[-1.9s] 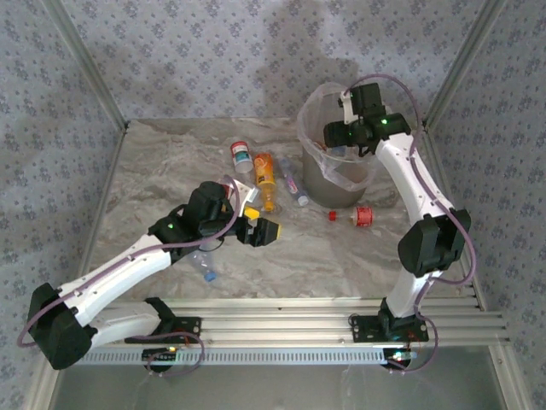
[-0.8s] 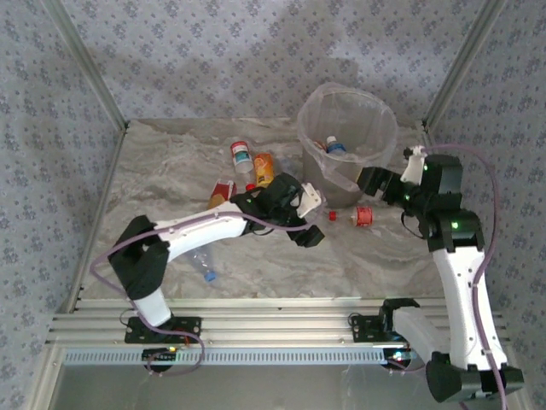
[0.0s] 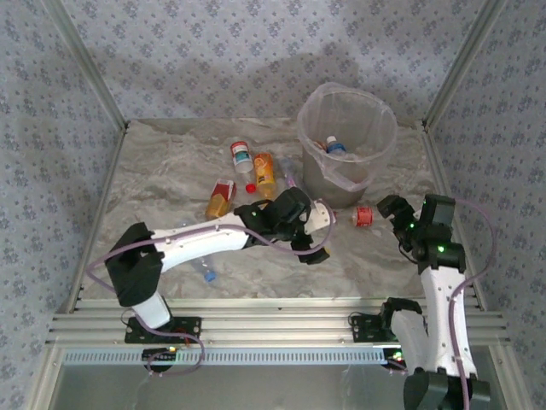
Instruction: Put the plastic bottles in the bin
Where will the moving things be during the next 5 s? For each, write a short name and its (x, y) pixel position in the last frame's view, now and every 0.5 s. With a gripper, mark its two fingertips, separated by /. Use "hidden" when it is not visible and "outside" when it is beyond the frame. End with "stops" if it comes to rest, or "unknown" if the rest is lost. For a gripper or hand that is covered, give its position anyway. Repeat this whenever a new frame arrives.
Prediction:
clear cola bottle with red label: (369, 216) (369, 216) (369, 216) (380, 212) (390, 208) (386, 182) (374, 142) (363, 90) (343, 99) (341, 113) (340, 126)
robot's left gripper: (317, 221)/(329, 251) (298, 217)/(315, 247) (290, 223)/(308, 250) (287, 225)/(307, 251) (285, 224)/(306, 249) (281, 216)/(303, 240) (281, 217)/(302, 242) (277, 214)/(300, 237) (272, 215)/(296, 236) (270, 215)/(295, 235) (267, 215)/(293, 233)
robot's right gripper: (385, 203)/(400, 225) (390, 201)/(399, 227) (377, 199)/(384, 223) (377, 200)/(381, 220) (397, 197)/(401, 211) (403, 178)/(414, 188) (379, 124)/(392, 129) (367, 67)/(382, 71) (342, 76)/(357, 76) (336, 87)/(358, 84) (335, 86)/(366, 82)

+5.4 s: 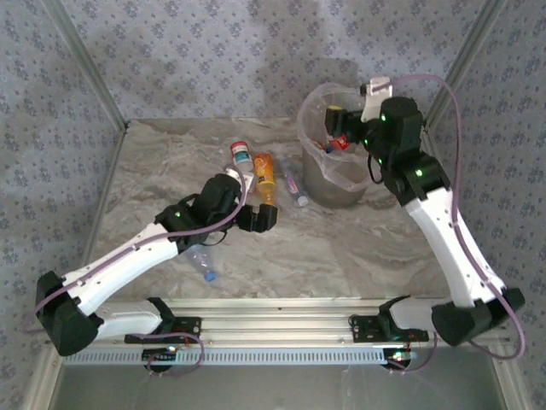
orange drink bottle: (265, 179) (265, 179) (265, 179) (265, 179) (265, 181) (269, 191) (293, 200) (307, 202) (326, 175) (357, 125) (360, 113)
water bottle with red and white label: (243, 161) (243, 161) (243, 161) (243, 161) (240, 160) (238, 160) (245, 159) (252, 158) stops
robot's left gripper: (246, 203)/(275, 211) (242, 204)/(268, 202) (258, 197)/(279, 193) (260, 197)/(282, 193) (263, 195)/(278, 192) (263, 210)/(276, 211) (282, 220)/(296, 229) (294, 218)/(309, 231) (290, 211)/(311, 230) (276, 211)/(298, 233) (268, 211)/(292, 231)
robot's right gripper: (335, 105)/(369, 102) (320, 177)/(347, 173) (319, 193)/(344, 190) (321, 196)/(346, 193) (323, 199)/(349, 197) (320, 195)/(344, 198) (303, 187)/(324, 193) (298, 181)/(312, 186) (319, 151)/(332, 153) (356, 91)/(376, 92) (353, 89)/(373, 87)

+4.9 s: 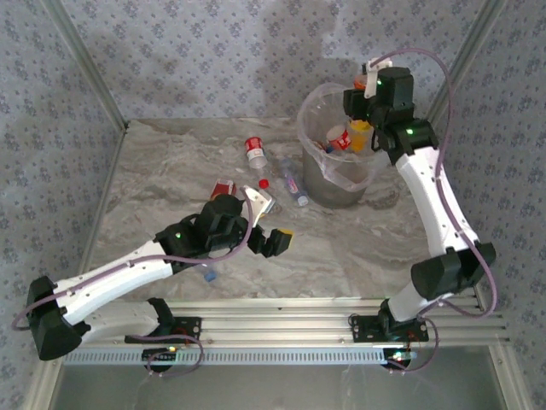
orange drink bottle: (360, 113) (359, 113) (353, 124) (343, 126) stops
clear bottle with purple label: (292, 180) (292, 180) (292, 180) (292, 180) (292, 180) (292, 180) (292, 180) (292, 180) (291, 181) (288, 183) (298, 195)
robot's left gripper: (268, 211)/(292, 232) (268, 213)/(293, 232) (272, 213)/(296, 232) (264, 210)/(289, 221) (267, 208)/(292, 207) (281, 199)/(301, 191) (290, 199)/(308, 189) (293, 197)/(308, 188) (295, 195)/(307, 186) (292, 198)/(302, 192) (296, 214)/(308, 217)
robot's right gripper: (354, 90)/(374, 88) (351, 91)/(371, 86) (346, 103)/(373, 95) (348, 93)/(381, 88) (349, 129)/(383, 128) (350, 171)/(381, 172) (354, 176)/(383, 180) (355, 178)/(385, 182) (355, 178)/(384, 182) (354, 178)/(383, 183) (332, 181)/(357, 184)

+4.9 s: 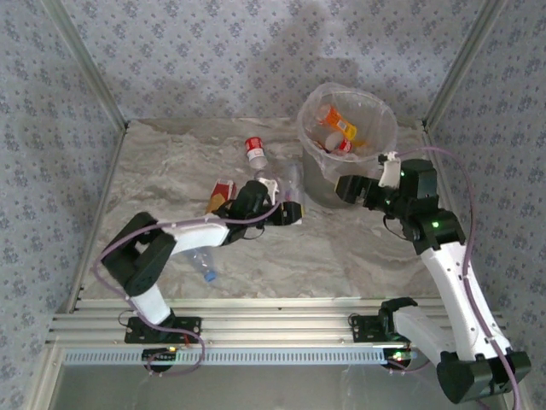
clear bottle with purple label: (294, 190) (307, 209) (313, 216) (313, 215) (313, 211) (336, 161) (361, 118) (367, 115) (353, 117) (352, 124) (352, 125)
robot's left gripper: (292, 210)/(304, 209) (302, 229)/(314, 237) (302, 232)/(315, 242) (302, 228)/(314, 238) (298, 224)/(318, 240) (293, 206)/(315, 227) (256, 197)/(281, 211) (233, 203)/(261, 209) (223, 205)/(251, 206) (224, 189)/(250, 183) (241, 168)/(266, 162)
robot's right gripper: (339, 180)/(364, 184) (315, 183)/(338, 184) (311, 183)/(333, 185) (308, 187)/(325, 188) (311, 187)/(322, 187) (343, 133)/(356, 132) (365, 85)/(383, 83) (363, 90)/(379, 87) (340, 99)/(367, 88) (346, 106)/(380, 99) (336, 157)/(369, 153)

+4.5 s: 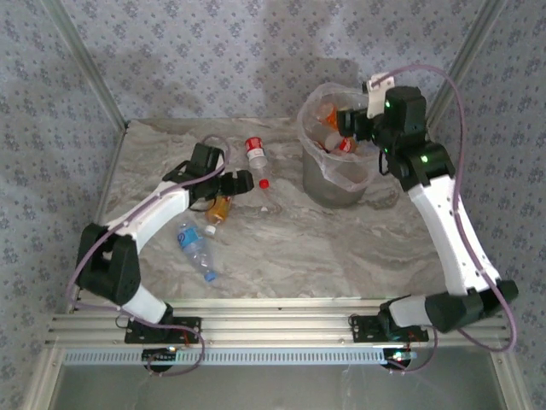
water bottle with red and white label: (256, 157) (256, 157) (256, 156) (258, 158) (270, 164) (288, 184) (296, 191) (318, 171) (365, 117) (364, 126) (363, 135)
robot's left gripper: (225, 188)/(251, 182) (241, 168)/(266, 162) (247, 173)/(267, 169) (251, 178)/(264, 175) (265, 189)/(277, 190) (279, 204)/(291, 210) (285, 210)/(298, 220) (278, 206)/(299, 223) (262, 204)/(285, 223) (248, 203)/(274, 217) (233, 200)/(260, 209)
robot's right gripper: (346, 108)/(380, 102) (336, 159)/(368, 154) (336, 170)/(367, 167) (330, 181)/(358, 181) (312, 173)/(334, 176) (290, 169)/(309, 173) (291, 166)/(303, 169) (313, 144)/(326, 145) (364, 85)/(384, 87) (355, 93)/(376, 91) (336, 115)/(359, 106)

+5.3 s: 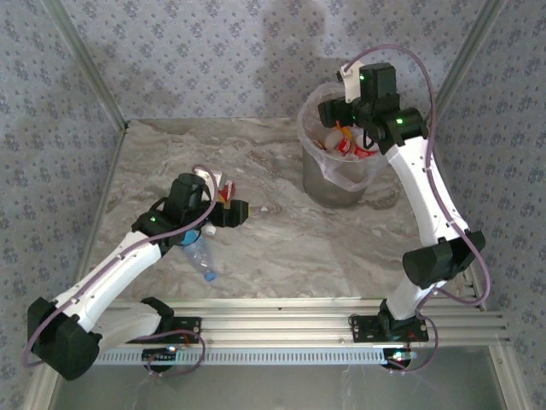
amber tea bottle with white cap: (219, 204) (219, 204) (219, 204) (221, 204) (235, 204) (266, 203) (294, 202) (306, 198) (343, 151) (367, 121) (371, 119)
robot's left gripper: (219, 200)/(246, 205) (207, 205)/(234, 205) (208, 199)/(233, 201) (206, 208)/(230, 210) (217, 211)/(234, 213) (253, 198)/(266, 201) (292, 210)/(302, 217) (295, 209)/(309, 218) (277, 200)/(297, 214) (250, 205)/(275, 219) (251, 212)/(276, 224)
robot's right gripper: (328, 104)/(359, 94) (338, 115)/(369, 111) (327, 159)/(350, 156) (320, 180)/(341, 179) (320, 181)/(342, 180) (319, 179)/(340, 183) (294, 182)/(315, 185) (296, 178)/(311, 180) (342, 124)/(361, 126) (379, 77)/(406, 81) (379, 79)/(406, 81)

